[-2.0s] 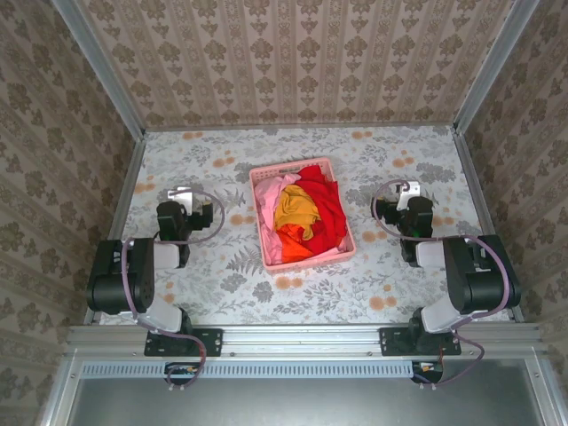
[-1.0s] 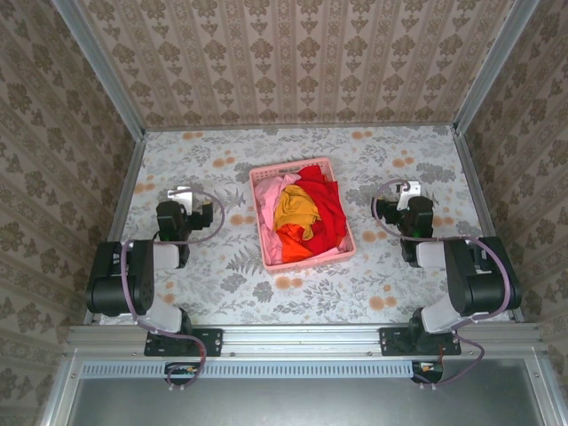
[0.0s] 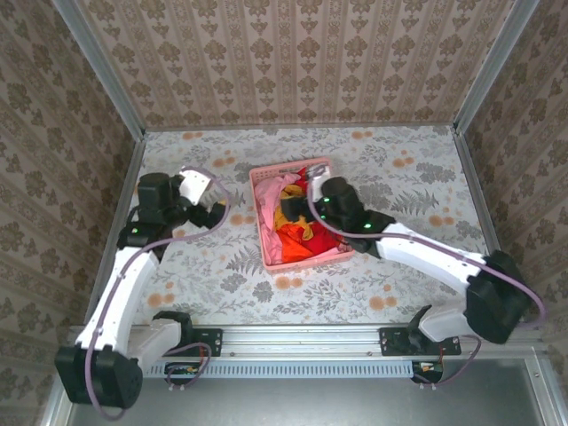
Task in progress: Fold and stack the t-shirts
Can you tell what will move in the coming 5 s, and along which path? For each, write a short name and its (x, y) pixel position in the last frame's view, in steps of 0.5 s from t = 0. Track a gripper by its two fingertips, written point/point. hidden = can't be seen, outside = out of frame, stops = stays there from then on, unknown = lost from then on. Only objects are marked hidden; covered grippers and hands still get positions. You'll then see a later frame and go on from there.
pink plastic basket: (302, 215) (302, 215) (297, 211) (324, 194) (387, 182) (430, 177) (442, 170) (443, 162) (444, 154) (442, 154) (440, 161)
mustard yellow t-shirt: (296, 209) (296, 209) (295, 204) (324, 187) (388, 173) (430, 167) (443, 160) (442, 152) (442, 145) (439, 145) (432, 140)
red t-shirt: (322, 209) (322, 209) (318, 202) (347, 181) (411, 172) (454, 169) (468, 163) (467, 157) (467, 150) (465, 150) (462, 158)
pink t-shirt: (272, 213) (272, 213) (272, 210) (304, 196) (368, 181) (410, 172) (422, 163) (421, 155) (420, 147) (417, 146) (413, 154)
bright orange t-shirt: (294, 241) (294, 241) (295, 239) (332, 221) (387, 205) (421, 194) (430, 186) (430, 178) (430, 170) (430, 170) (431, 176)
robot's left gripper: (197, 183)/(225, 201) (197, 218)/(224, 239) (202, 222)/(228, 243) (235, 212)/(256, 238) (257, 211)/(276, 236) (271, 205)/(289, 230) (284, 199)/(302, 224) (283, 197)/(302, 222) (290, 196)/(308, 221) stops
robot's right gripper: (285, 198)/(313, 188) (253, 217)/(266, 213) (256, 218)/(256, 218) (293, 205)/(293, 205) (355, 184)/(355, 183) (399, 175)/(399, 175) (402, 158)/(402, 158) (401, 147)/(402, 147) (396, 142)/(417, 142) (442, 143)/(457, 151) (443, 142)/(443, 142)

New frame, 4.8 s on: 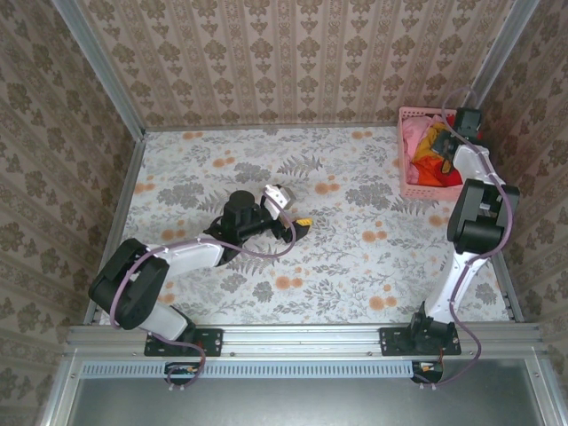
pink plastic basket: (442, 154) (437, 171) (437, 171) (437, 171) (437, 171) (437, 171) (441, 171) (445, 170) (444, 169) (446, 164) (446, 163)
mustard yellow t-shirt: (438, 146) (423, 131) (428, 150) (430, 158) (439, 136) (423, 109) (363, 129) (319, 186) stops
red t-shirt: (465, 150) (457, 170) (457, 170) (457, 170) (457, 170) (457, 170) (456, 167) (457, 164) stops
pink t-shirt: (416, 146) (409, 166) (409, 166) (409, 166) (409, 166) (409, 166) (412, 166) (414, 165) (414, 163) (414, 157) (412, 154)
bright orange t-shirt: (430, 170) (432, 185) (432, 186) (432, 186) (431, 183) (430, 180) (431, 179) (432, 178) (434, 176) (433, 171) (432, 170)
robot's left gripper: (293, 195)/(311, 220) (290, 193)/(308, 217) (289, 189)/(307, 213) (292, 190)/(309, 214) (293, 189)/(310, 213) (285, 188)/(303, 213) (232, 168)/(258, 182) (251, 182)/(275, 202) (272, 183)/(295, 201) (252, 193)/(279, 194) (261, 207)/(278, 199)
robot's right gripper: (445, 146)/(446, 147) (445, 112)/(445, 112) (453, 134)/(456, 135) (442, 143)/(469, 154) (450, 152)/(450, 152) (460, 92)/(462, 92) (369, 97)/(372, 97) (379, 159)/(404, 157) (404, 182)/(408, 182) (404, 170)/(414, 169) (352, 176)/(374, 170)

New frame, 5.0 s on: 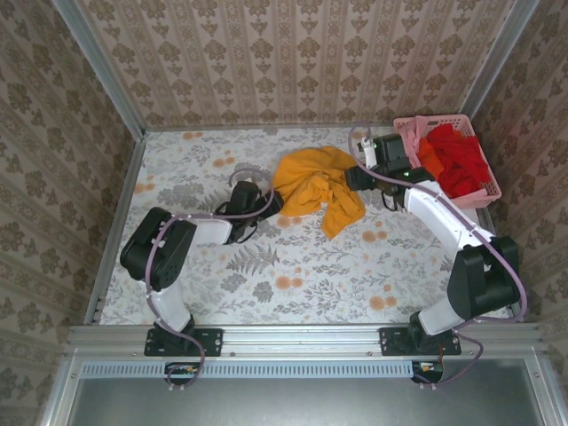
mustard yellow t-shirt: (319, 185) (319, 185) (316, 186) (299, 189) (296, 190) (292, 184) (287, 177) (292, 188) (301, 204) (306, 216) (299, 215)
robot's left gripper: (261, 208)/(278, 199) (274, 198)/(274, 198) (267, 188)/(267, 188) (220, 189)/(248, 181) (231, 222)/(252, 215) (240, 202)/(240, 202) (211, 164)/(211, 164) (201, 201)/(231, 194) (250, 190)/(281, 194) (279, 190)/(287, 192) (254, 182)/(254, 182)
robot's right gripper: (352, 175)/(375, 170) (342, 207)/(351, 207) (357, 184)/(357, 184) (334, 197)/(354, 195) (333, 213)/(349, 214) (340, 193)/(340, 193) (359, 152)/(359, 152) (350, 181)/(351, 181) (352, 194)/(352, 194) (355, 197)/(356, 197) (362, 194)/(362, 194)

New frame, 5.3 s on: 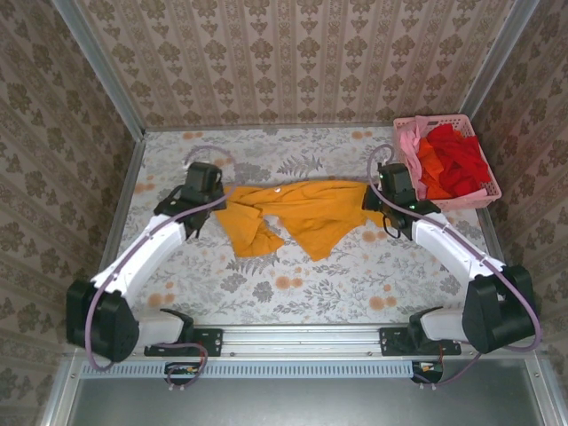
mustard yellow t-shirt: (295, 214) (279, 193) (262, 117) (276, 218) (276, 218) (276, 218) (276, 216) (272, 178) (284, 201) (274, 165) (269, 186)
robot's left gripper: (209, 191)/(209, 191) (194, 164)/(194, 164) (156, 110)/(156, 110) (174, 203)/(204, 191) (183, 249)/(209, 231) (194, 249)/(203, 241) (186, 224)/(186, 224) (145, 167)/(145, 167) (140, 145)/(140, 145) (164, 131)/(164, 131) (145, 129)/(145, 129)
robot's right gripper: (373, 192)/(374, 192) (362, 138)/(362, 138) (374, 109)/(375, 109) (349, 185)/(379, 184) (341, 212)/(362, 213) (349, 212)/(349, 212) (352, 192)/(352, 192) (393, 134)/(393, 134) (398, 122)/(398, 122) (373, 123)/(373, 123) (386, 144)/(387, 144)

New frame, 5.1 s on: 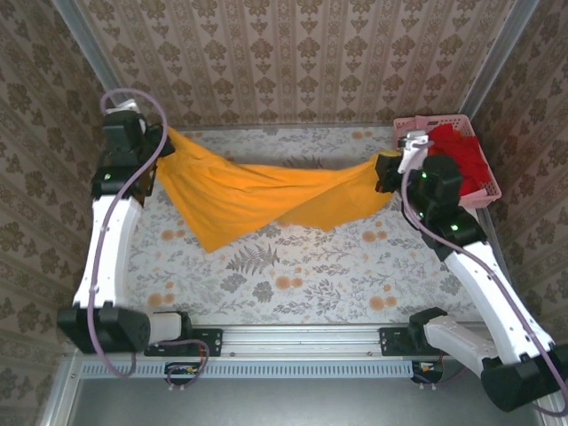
mustard yellow t-shirt: (269, 193) (272, 209) (271, 209) (271, 209) (278, 193) (284, 178) (283, 183) (276, 133) (275, 139) (276, 163) (278, 183)
robot's left gripper: (156, 132)/(156, 132) (182, 169)/(211, 157) (198, 242)/(220, 231) (212, 255)/(221, 248) (214, 242)/(214, 242) (174, 142)/(174, 142) (170, 99)/(170, 99) (184, 60)/(184, 60) (165, 97)/(165, 97) (187, 232)/(211, 215) (206, 216)/(228, 200)
robot's right gripper: (381, 153)/(381, 153) (363, 182)/(363, 182) (361, 184)/(361, 184) (360, 183)/(360, 183) (366, 177)/(366, 177) (389, 117)/(390, 117) (405, 77)/(405, 77) (354, 48)/(354, 48) (373, 99)/(374, 99) (345, 210)/(370, 212) (341, 204)/(358, 207)

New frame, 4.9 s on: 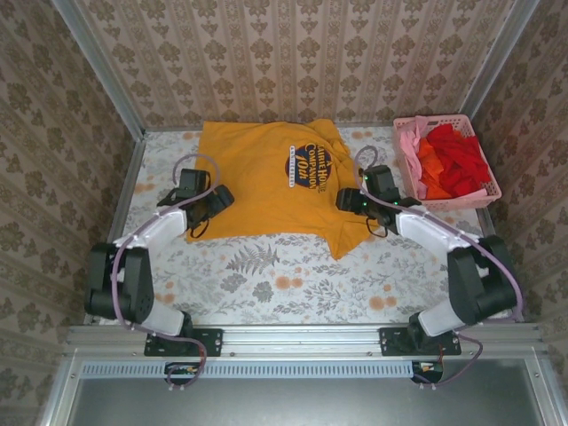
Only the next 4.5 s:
robot's left gripper: (203, 214)/(226, 198) (204, 225)/(222, 209) (194, 239)/(213, 220) (181, 250)/(200, 230) (184, 258)/(200, 240) (184, 259)/(198, 241) (184, 259)/(198, 241) (183, 258)/(194, 244) (184, 237)/(190, 228) (188, 240)/(193, 232)
robot's right gripper: (341, 198)/(359, 201) (347, 228)/(361, 232) (342, 236)/(360, 238) (338, 234)/(348, 234) (349, 232)/(350, 232) (362, 253)/(362, 253) (360, 259)/(383, 265) (340, 249)/(352, 251) (338, 246)/(346, 248) (338, 257)/(345, 258)

